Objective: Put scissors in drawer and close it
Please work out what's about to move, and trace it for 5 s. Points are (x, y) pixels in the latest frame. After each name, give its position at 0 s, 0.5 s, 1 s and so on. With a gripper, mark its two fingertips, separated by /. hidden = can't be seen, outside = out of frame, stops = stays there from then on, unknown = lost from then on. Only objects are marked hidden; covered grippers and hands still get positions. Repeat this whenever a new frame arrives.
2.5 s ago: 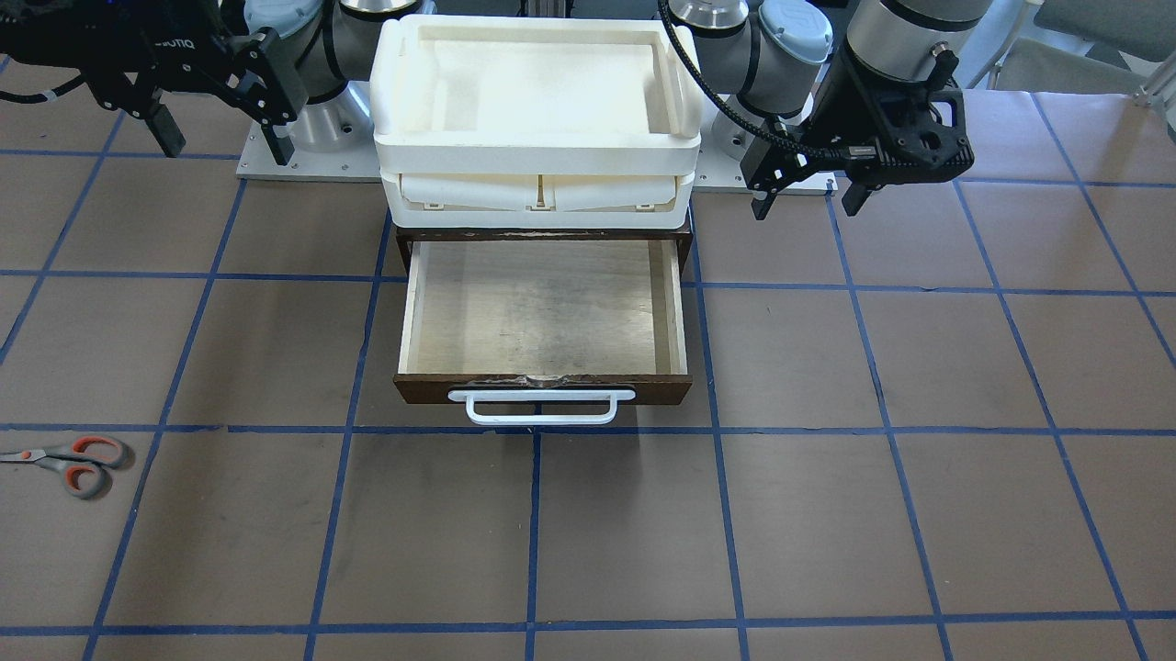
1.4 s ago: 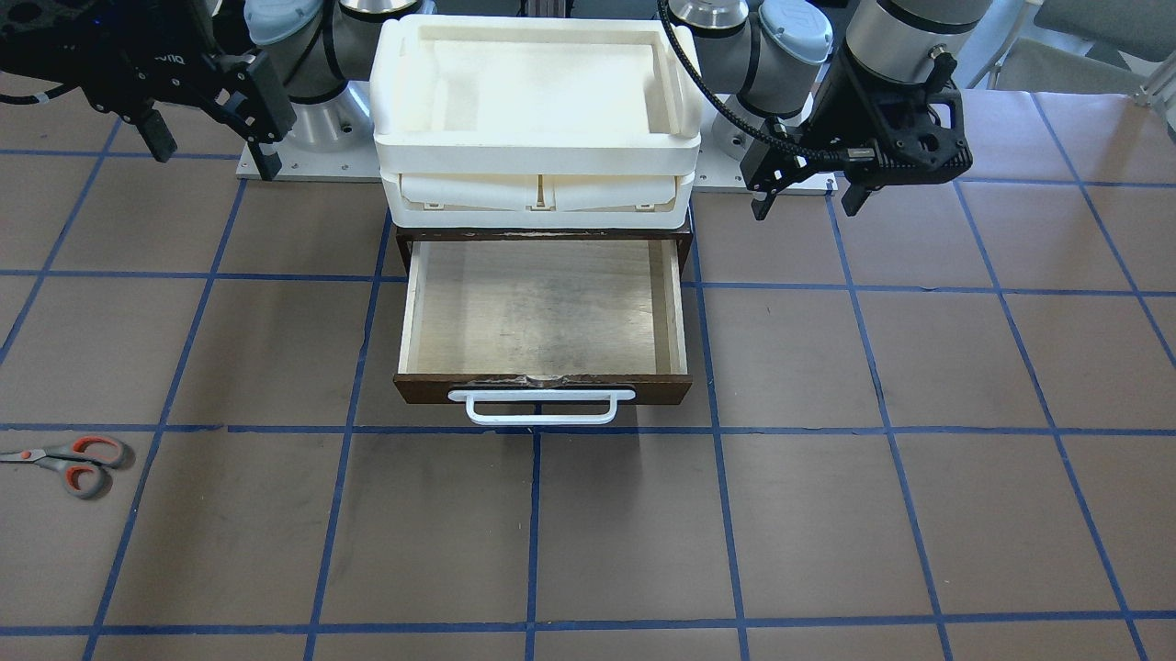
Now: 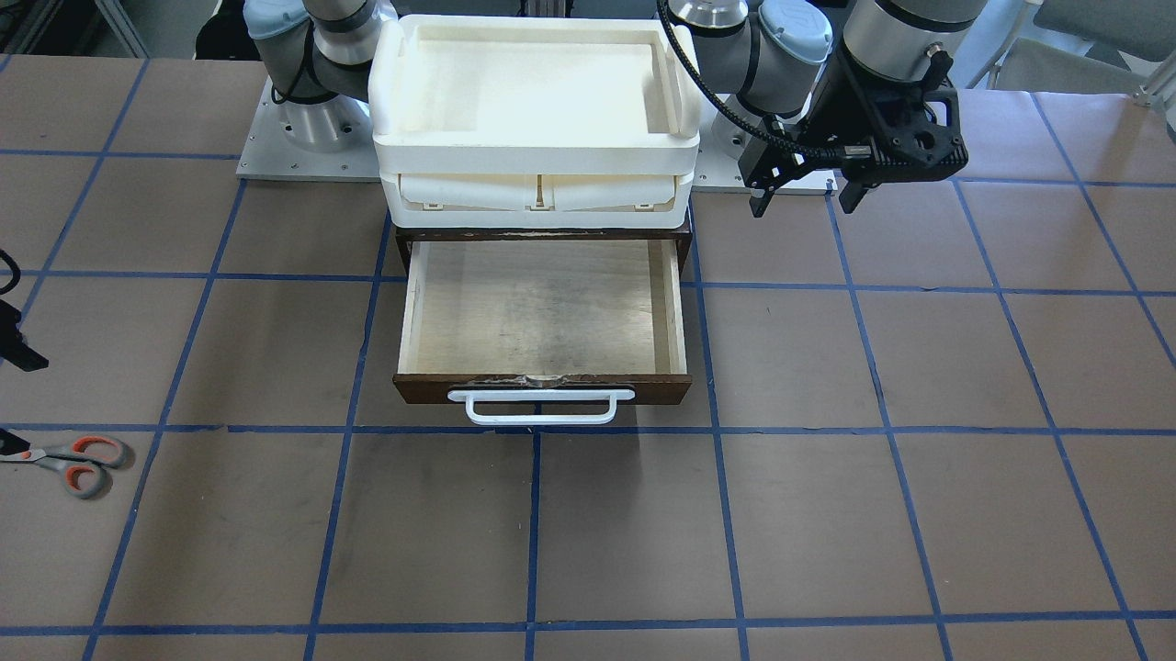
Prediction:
scissors with orange and grey handles: (51, 461) (51, 461) (51, 461) (51, 461) (51, 461) (51, 461) (54, 460) (64, 455) (74, 451) (124, 433) (250, 388)
robot's right gripper: (12, 411)/(18, 330) outside outside outside/(6, 365) (9, 420)/(25, 366) (7, 425)/(22, 373) (17, 418)/(25, 390) (22, 421)/(28, 398) (18, 425)/(24, 401) (77, 405)/(83, 380) (208, 365)/(212, 339)

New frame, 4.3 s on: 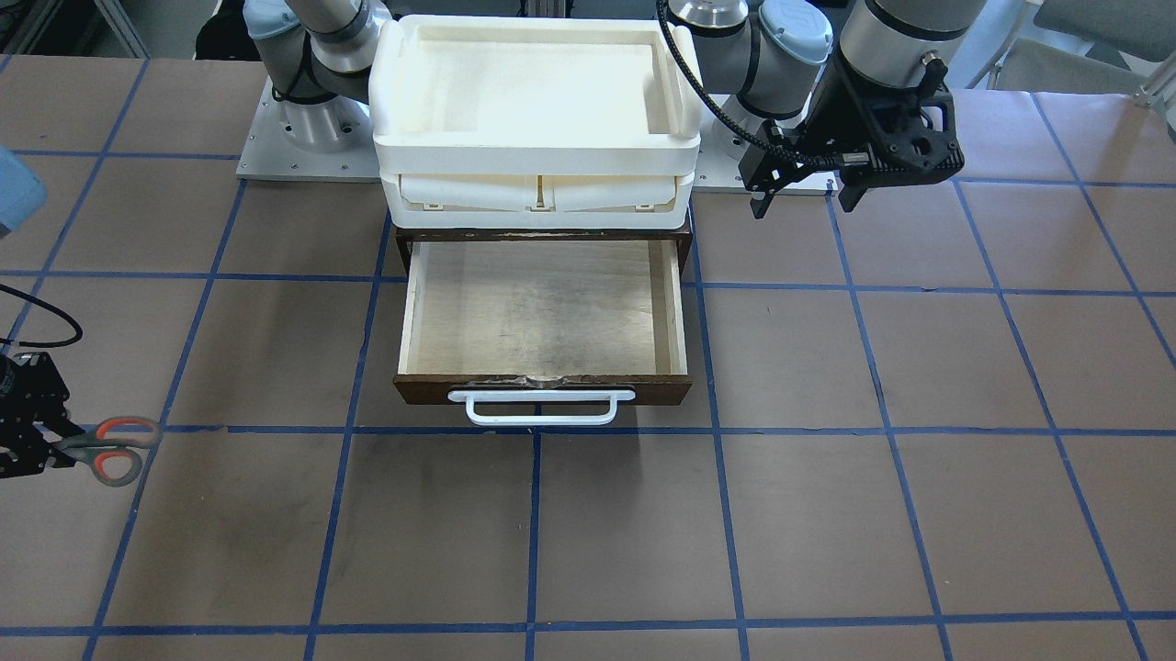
scissors with orange and grey handles: (81, 448) (207, 403) (329, 366) (438, 349) (547, 331) (554, 328) (556, 326) (559, 325) stops
robot's right gripper: (50, 415)/(56, 390) (154, 379)/(159, 353) (331, 340)/(335, 315) (475, 318)/(477, 294) (525, 312)/(526, 290) (527, 308)/(529, 286) (528, 302)/(530, 281) (532, 297)/(535, 276) (536, 296)/(539, 275) (537, 293)/(539, 271) (540, 296)/(543, 263)

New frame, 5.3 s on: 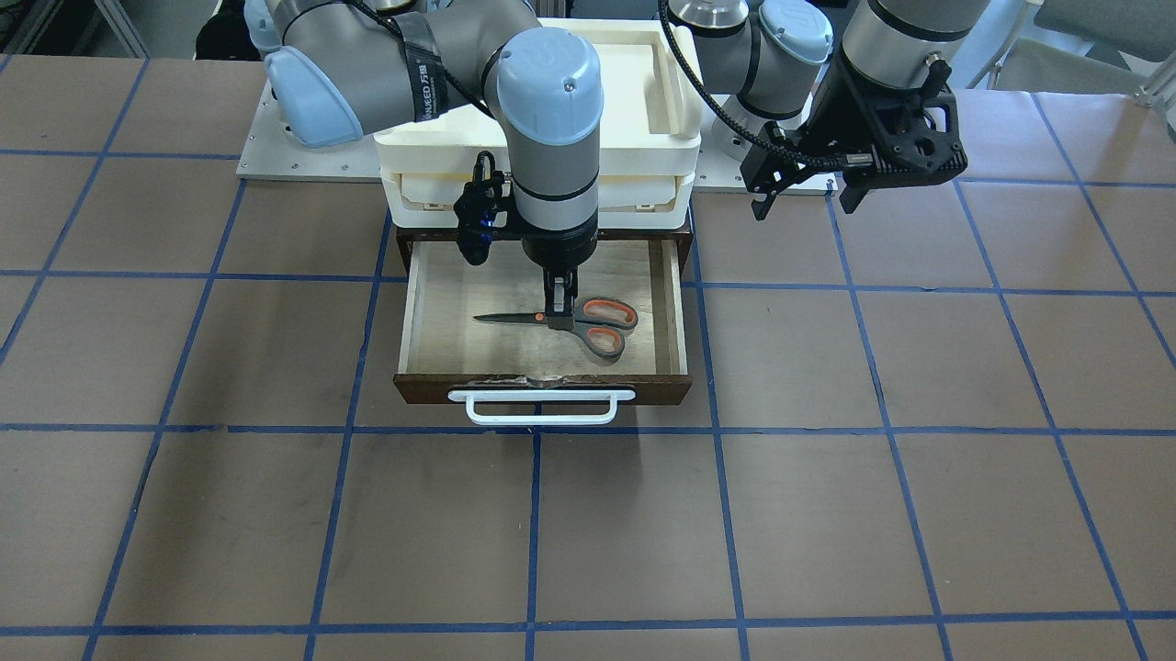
robot's left gripper: (817, 206)/(742, 210) (815, 211)/(740, 214) (812, 215)/(737, 218) (815, 221)/(740, 225) (815, 232)/(740, 236) (803, 277)/(730, 280) (785, 343)/(709, 343) (737, 413)/(657, 407) (673, 437)/(596, 437) (626, 440)/(552, 450) (603, 427)/(533, 444)
robot's right gripper: (544, 296)/(547, 259) (530, 310)/(529, 271) (411, 309)/(407, 265) (329, 308)/(318, 258) (287, 307)/(266, 252) (232, 288)/(186, 235) (252, 258)/(176, 209) (286, 244)/(189, 217) (295, 248)/(192, 233) stops

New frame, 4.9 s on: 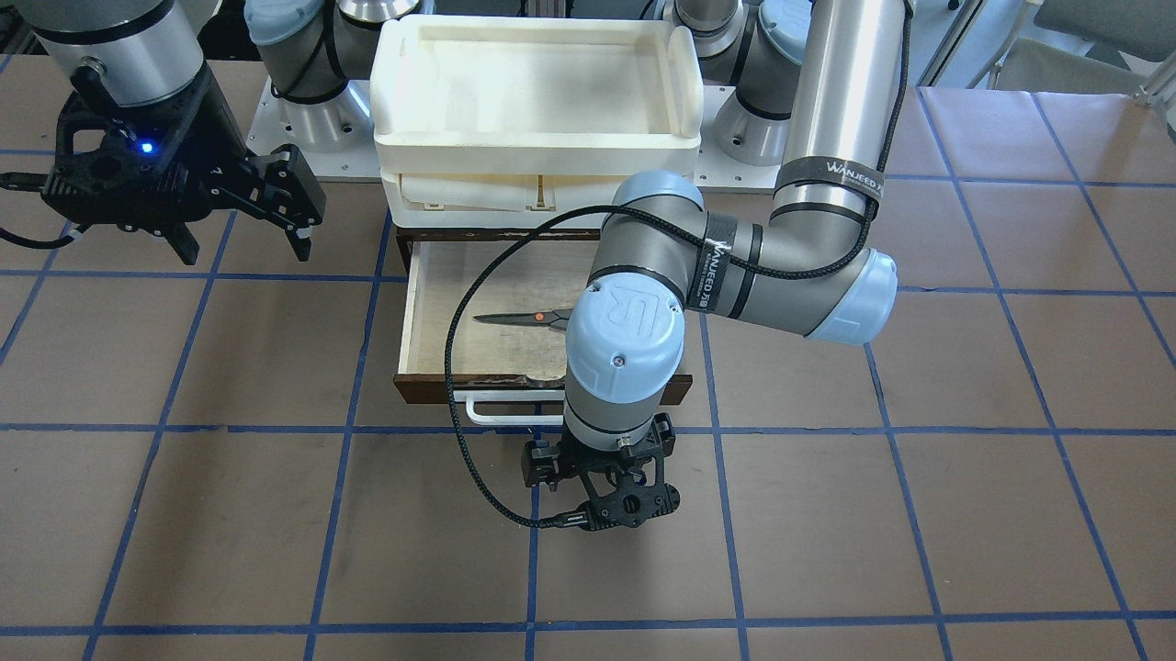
scissors with orange and grey handles: (566, 323) (566, 323) (566, 321) (567, 313) (567, 304) (568, 294) (568, 280) (568, 266) hidden hidden hidden
wooden drawer with white handle: (542, 323) (542, 323) (542, 321) (544, 312) (545, 303) (546, 293) (546, 280) (546, 268) (545, 260) (544, 252) (544, 246)
robot's left gripper: (606, 431)/(535, 447) (603, 410)/(535, 426) (604, 389)/(536, 405) (603, 375)/(536, 391) (604, 364)/(536, 380) (607, 342)/(539, 358) (609, 322)/(543, 338) (611, 308)/(546, 325) (609, 291)/(545, 311) (601, 282)/(538, 302) (603, 276)/(540, 295)

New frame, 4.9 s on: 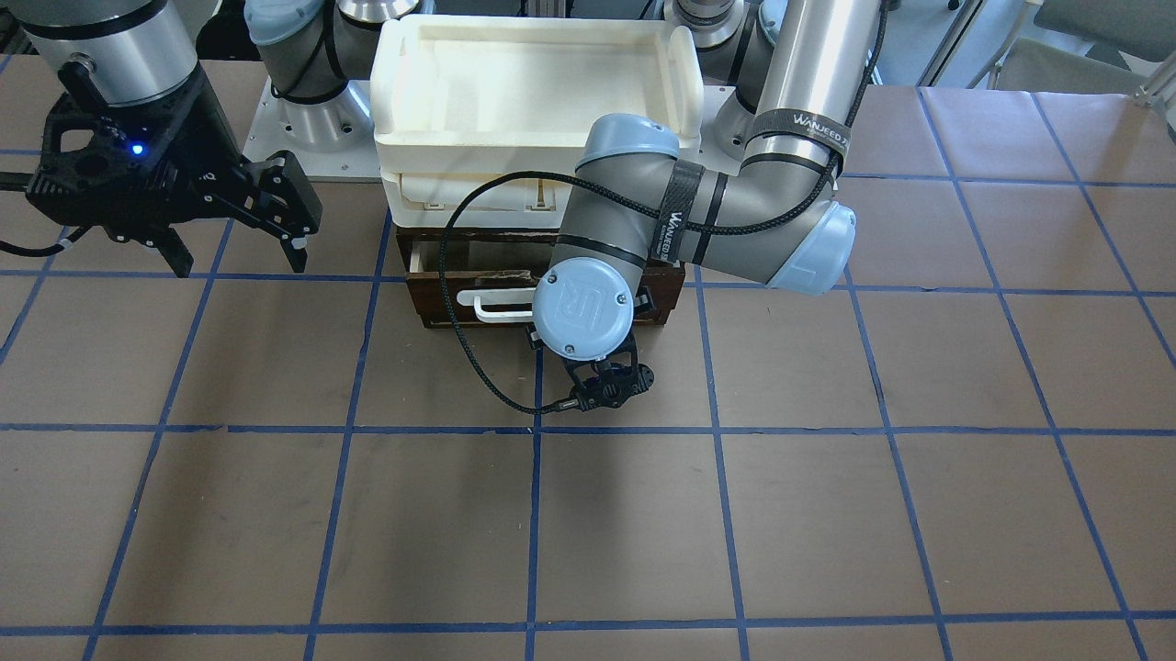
robot's left gripper: (603, 276)/(539, 295) (607, 284)/(543, 304) (605, 292)/(540, 311) (596, 276)/(531, 294) (600, 260)/(536, 277) (601, 248)/(537, 266) (602, 246)/(538, 264) (604, 247)/(540, 265) (603, 243)/(539, 262) (602, 240)/(540, 261) (611, 257)/(548, 280)

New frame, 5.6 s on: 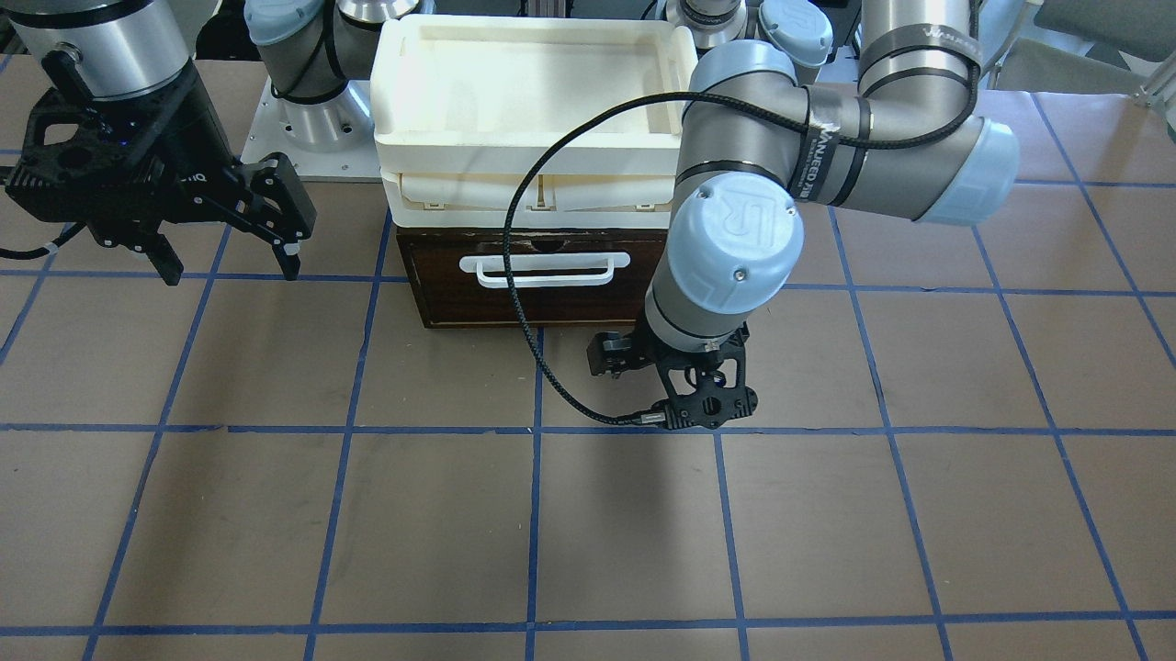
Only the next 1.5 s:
robot's left gripper: (672, 333)/(599, 346) (794, 348)/(715, 351) (884, 279)/(799, 280) (896, 260)/(813, 258)

